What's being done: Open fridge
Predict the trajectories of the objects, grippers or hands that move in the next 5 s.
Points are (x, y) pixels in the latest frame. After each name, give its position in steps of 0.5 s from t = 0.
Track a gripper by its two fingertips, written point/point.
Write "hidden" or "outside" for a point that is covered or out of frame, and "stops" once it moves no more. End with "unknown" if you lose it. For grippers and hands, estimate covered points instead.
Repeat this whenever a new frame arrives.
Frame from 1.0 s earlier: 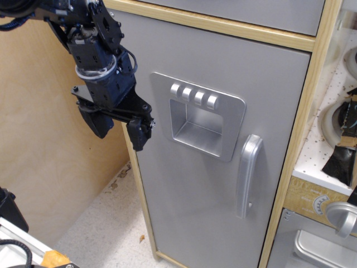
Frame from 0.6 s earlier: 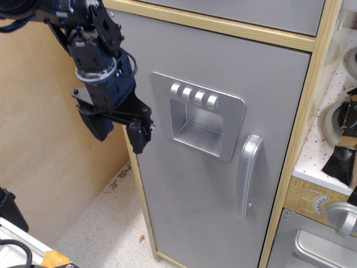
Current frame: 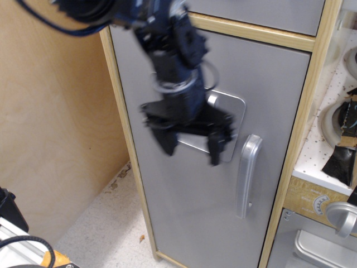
grey fridge door: (209, 142) (209, 142) (209, 142) (209, 142) (209, 142) (197, 148) (187, 152) (191, 151) stops
black robot gripper: (170, 155)/(215, 165) (208, 157)/(252, 168) (221, 153)/(263, 164) (230, 157)/(261, 164) (238, 164)/(259, 168) (212, 222)/(239, 228) (200, 257)/(251, 267) (271, 241)/(325, 264) (314, 200)/(356, 226) (288, 171)/(331, 200) (263, 170)/(305, 198)

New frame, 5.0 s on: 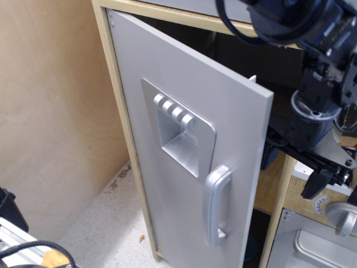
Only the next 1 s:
grey fridge door: (191, 150) (165, 157) (137, 166)
black robot gripper: (263, 170)/(305, 198) (219, 189)/(265, 218) (170, 211)/(216, 240)

